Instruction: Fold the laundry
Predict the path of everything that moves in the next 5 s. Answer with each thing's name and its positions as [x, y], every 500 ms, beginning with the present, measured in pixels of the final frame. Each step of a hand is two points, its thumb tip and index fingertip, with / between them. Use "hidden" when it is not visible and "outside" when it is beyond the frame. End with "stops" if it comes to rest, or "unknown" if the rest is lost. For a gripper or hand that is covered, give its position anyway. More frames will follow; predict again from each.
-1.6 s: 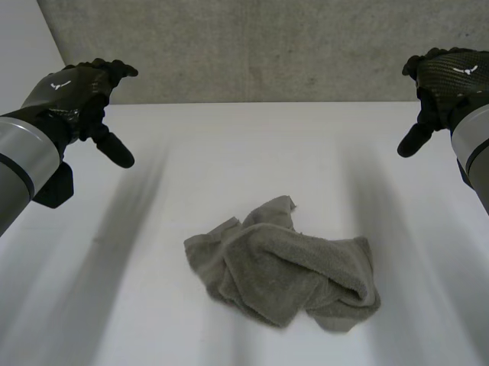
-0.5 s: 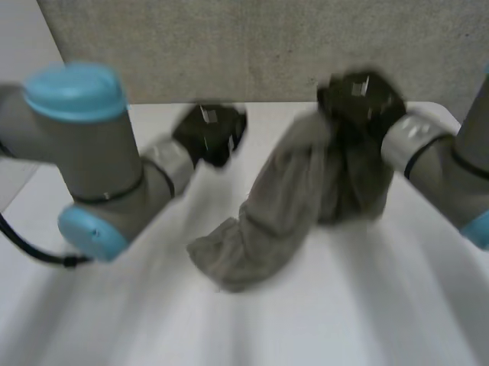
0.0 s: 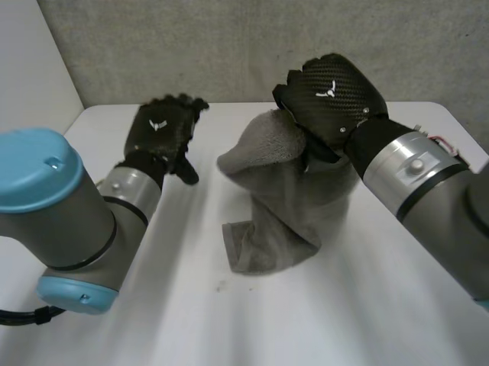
gray towel: [284, 191] [257, 149] [231, 107] [244, 223] [244, 223] [244, 222] [244, 219] [247, 215] [252, 217] [252, 217] [255, 172]
left robot hand: [193, 181]/[206, 106] [168, 139]/[178, 88] [143, 98]/[151, 71] [183, 270]/[196, 246] [162, 267]/[180, 210] [152, 265]/[171, 202] [156, 268]/[176, 207] [173, 266]/[190, 217] [173, 246]/[184, 227] [174, 249]/[186, 232] [162, 201]/[173, 184]
right robot hand: [304, 145]/[281, 107] [313, 112]/[291, 77] [323, 79]/[301, 48] [338, 262]/[296, 206] [345, 242]/[314, 187] [317, 242]/[296, 210] [322, 218]/[309, 205] [348, 213]/[334, 199] [361, 245]/[342, 230] [381, 256]/[356, 224] [394, 211]/[373, 177]

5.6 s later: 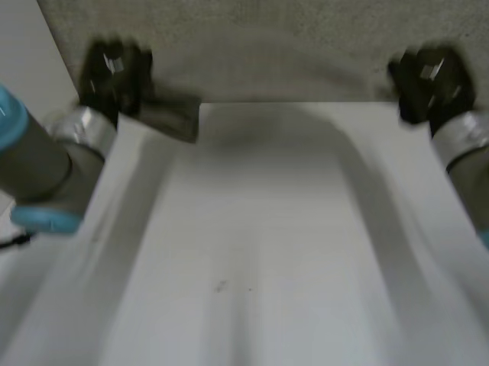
gray towel: [260, 80] [241, 196] [248, 195] [250, 195] [254, 186] [262, 206] [266, 151] [265, 95] [263, 224] [268, 231] [268, 219]
left robot hand: [138, 103]/[147, 84] [163, 253]/[177, 230] [135, 255]/[148, 229] [113, 250]/[125, 225] [103, 220]/[115, 200] [109, 207]/[121, 190] [122, 210]/[136, 194] outside [96, 256]/[113, 238] [124, 215]/[138, 199] [141, 186]/[155, 166]
right robot hand: [405, 111]/[396, 88] [391, 235]/[380, 220] [415, 228]/[403, 213] [413, 232]/[402, 216] [413, 230]/[402, 214] [421, 221]/[404, 203] [416, 225]/[396, 207] outside [426, 258]/[404, 239] [413, 222]/[396, 206] [403, 195]/[390, 175]

